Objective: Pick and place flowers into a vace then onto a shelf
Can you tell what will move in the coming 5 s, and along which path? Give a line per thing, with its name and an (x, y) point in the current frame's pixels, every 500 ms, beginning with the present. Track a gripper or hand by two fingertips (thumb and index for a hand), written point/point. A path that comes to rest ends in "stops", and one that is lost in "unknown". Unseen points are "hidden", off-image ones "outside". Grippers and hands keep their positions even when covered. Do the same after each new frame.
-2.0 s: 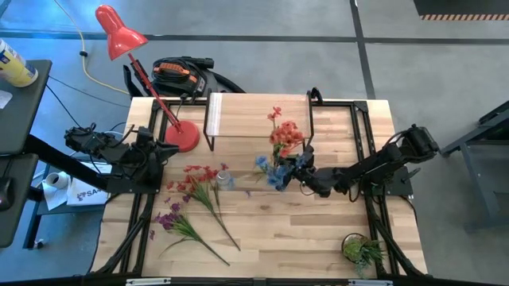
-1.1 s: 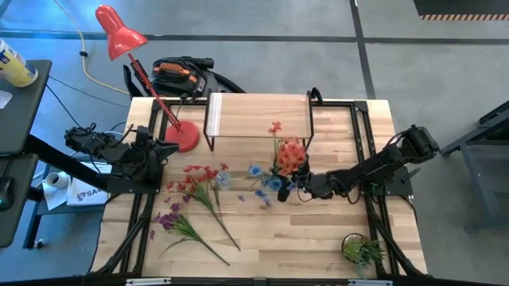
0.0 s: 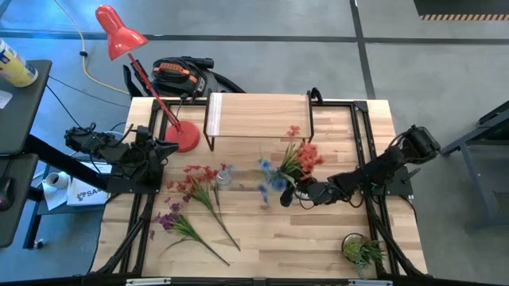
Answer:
robot's left gripper: (179, 144)/(180, 147) (179, 144)/(180, 147) (179, 143)/(180, 146) (179, 143)/(180, 146) (180, 145)/(181, 148) (206, 165)/(207, 171) (228, 171)/(228, 177) (206, 171)/(207, 177) (202, 165)/(205, 173) (206, 172)/(207, 179) (203, 173)/(204, 180)
robot's right gripper: (274, 172)/(276, 169) (272, 177)/(274, 173) (273, 177)/(275, 174) (275, 183)/(276, 180) (279, 178)/(280, 176) (276, 176)/(277, 174) (278, 186)/(278, 184) (281, 196)/(282, 195) (277, 208)/(278, 207) (270, 213)/(271, 212) (255, 212)/(256, 211)

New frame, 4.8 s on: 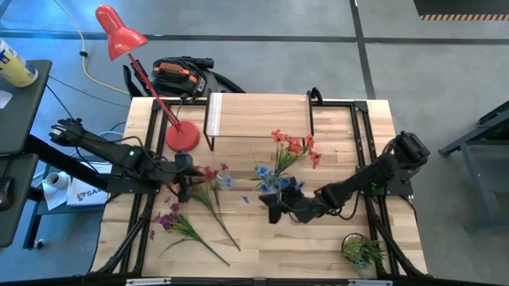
yellow flower stem: hidden hidden hidden hidden (482, 91) (442, 52) stops
robot's right gripper: (259, 198)/(259, 198) (273, 225)/(277, 221) (281, 203)/(290, 191) (268, 196)/(277, 184) (267, 194)/(276, 181) (269, 198)/(277, 185) (271, 199)/(279, 186) (271, 200)/(279, 187) (268, 204)/(276, 192) (267, 205)/(274, 193) (267, 199)/(275, 187)

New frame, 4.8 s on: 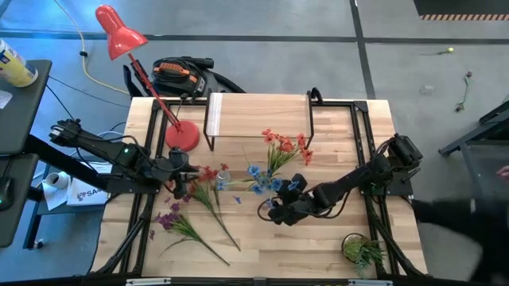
blue flower bunch: (262, 181) (260, 179) (258, 177) (258, 175) (259, 172) (278, 176) (284, 181) (287, 177) (291, 173) (292, 171) (294, 167)
coral flower bunch: (281, 154) (281, 154) (281, 155) (280, 154) (279, 151) (301, 160) (310, 160) (311, 156) (314, 152) (313, 150) (312, 146)
clear glass vase: (266, 186) (266, 185) (265, 184) (265, 183) (266, 182) (281, 185) (292, 188) (296, 185) (299, 182) stops
small clear plastic cup: (427, 90) (426, 87) (425, 84) (424, 81) (424, 78) (424, 75) (432, 67) hidden hidden hidden hidden
human hand: (497, 172)/(502, 176) (488, 160)/(491, 160) (478, 147)/(481, 143) (472, 140)/(475, 133) outside (435, 64)/(426, 62) (435, 68)/(429, 68) (493, 48)/(489, 45) outside outside outside
robot's right gripper: (268, 199)/(276, 188) (265, 194)/(275, 181) (259, 190)/(269, 175) (256, 192)/(267, 177) (258, 186)/(266, 176) (268, 193)/(278, 185) (290, 189)/(300, 180) (294, 187)/(304, 179) (296, 189)/(306, 180) (305, 190)/(315, 180) (294, 188)/(304, 180)

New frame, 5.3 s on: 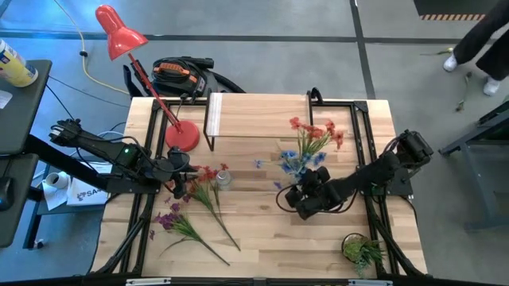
yellow flower stem: (441, 52) (441, 52) (441, 52) (459, 43) (477, 33) (495, 23) hidden hidden hidden hidden hidden
human hand: outside (452, 42)/(445, 38) (443, 57)/(437, 55) (457, 46)/(451, 43) (472, 34)/(466, 32) (486, 22)/(481, 21) outside outside outside outside outside
robot's left gripper: (197, 170)/(199, 177) (197, 171)/(199, 177) (197, 170)/(199, 177) (198, 169)/(200, 176) (202, 172)/(204, 178) (207, 186)/(208, 193) (199, 202)/(199, 208) (201, 225)/(202, 230) (213, 200)/(215, 206) (213, 192)/(218, 202) (208, 224)/(208, 234)
robot's right gripper: (291, 184)/(301, 177) (294, 190)/(304, 179) (300, 202)/(314, 190) (291, 220)/(305, 208) (285, 232)/(299, 219) (279, 251)/(293, 238) (282, 252)/(293, 234) (272, 236)/(279, 217) (274, 239)/(278, 220) (290, 246)/(296, 228) (296, 247)/(301, 229)

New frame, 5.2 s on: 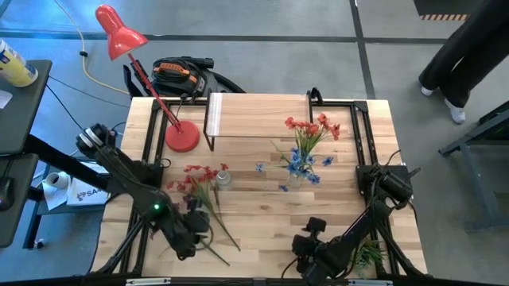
red flower bunch: (204, 196) (204, 196) (204, 196) (206, 195) (205, 195) (203, 197) (197, 182) (191, 163) (198, 186) (203, 216) (190, 234)
robot's left gripper: (209, 226)/(208, 238) (220, 214)/(215, 231) (221, 215)/(213, 226) (220, 213)/(213, 222) (223, 212)/(220, 216) (222, 212)/(221, 214) (219, 200)/(218, 201) (212, 177)/(211, 179) (236, 198)/(236, 200) (239, 223)/(239, 225) (222, 235)/(222, 236)
robot's right gripper: (297, 246)/(302, 229) (298, 246)/(302, 229) (293, 242)/(300, 225) (289, 240)/(297, 224) (288, 241)/(296, 225) (288, 241)/(296, 225) (286, 239)/(294, 223) (284, 236)/(292, 220) (282, 235)/(291, 220) (285, 240)/(293, 224) (286, 252)/(295, 236)

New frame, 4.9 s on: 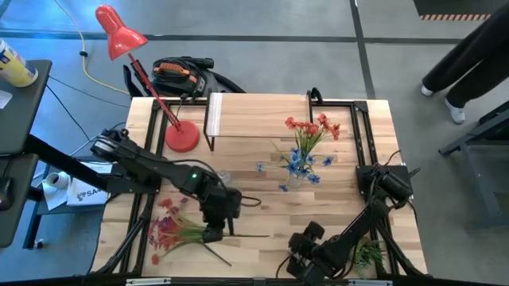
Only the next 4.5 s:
red flower bunch: (189, 233) (192, 237) (195, 251) (196, 254) (196, 255) (196, 255) (191, 240) (186, 212) (187, 163) (177, 150)
purple flower bunch: (185, 233) (185, 233) (185, 232) (185, 231) (185, 230) (185, 230) (187, 223) (193, 215) (197, 207) (197, 205)
robot's left gripper: (221, 236)/(221, 237) (221, 227)/(222, 232) (217, 232)/(216, 243) (191, 232)/(193, 240) (180, 224)/(183, 232) (180, 222)/(183, 230) (181, 221)/(184, 228) (182, 218)/(185, 225) (179, 213)/(181, 221) (190, 180)/(194, 187)
robot's right gripper: (288, 251)/(297, 235) (273, 251)/(280, 233) (248, 239)/(248, 220) (237, 251)/(233, 232) (235, 253)/(230, 235) (234, 243)/(233, 232) (233, 240)/(233, 240) (221, 227)/(221, 227) (221, 185)/(221, 185) (210, 180)/(210, 180)

